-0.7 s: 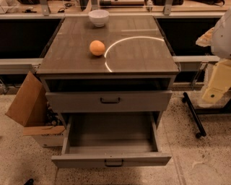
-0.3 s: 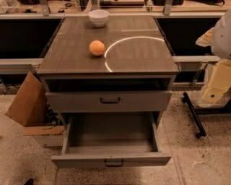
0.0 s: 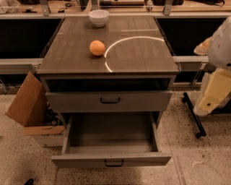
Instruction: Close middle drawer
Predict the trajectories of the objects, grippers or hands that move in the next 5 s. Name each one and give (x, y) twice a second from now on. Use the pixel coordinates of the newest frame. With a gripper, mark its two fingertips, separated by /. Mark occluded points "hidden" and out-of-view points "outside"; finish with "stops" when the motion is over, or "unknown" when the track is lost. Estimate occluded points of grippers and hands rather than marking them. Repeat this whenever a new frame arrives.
robot gripper: (195, 52)/(197, 113) (185, 80)/(185, 138) (177, 98)/(172, 152) (168, 110)/(158, 160) (158, 126)/(143, 169) (151, 139)/(133, 176) (149, 142)/(133, 177) (147, 147)/(136, 180) (145, 153)/(139, 184) (142, 158)/(141, 184) (140, 161)/(143, 184)

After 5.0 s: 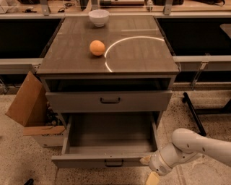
gray drawer with black handle: (112, 141) (112, 141) (112, 140) (112, 138) (112, 136) (112, 133) (112, 130) (112, 127) (112, 123) (112, 120) (112, 118)
robot gripper: (140, 161)/(143, 184) (137, 165)/(136, 184) (135, 164)/(134, 177) (132, 160)/(134, 166) (133, 156)/(136, 160) (135, 151)/(137, 155) (136, 147)/(139, 151) (136, 142)/(139, 146) (135, 136)/(138, 140) (134, 131)/(136, 135) (132, 127)/(135, 131)

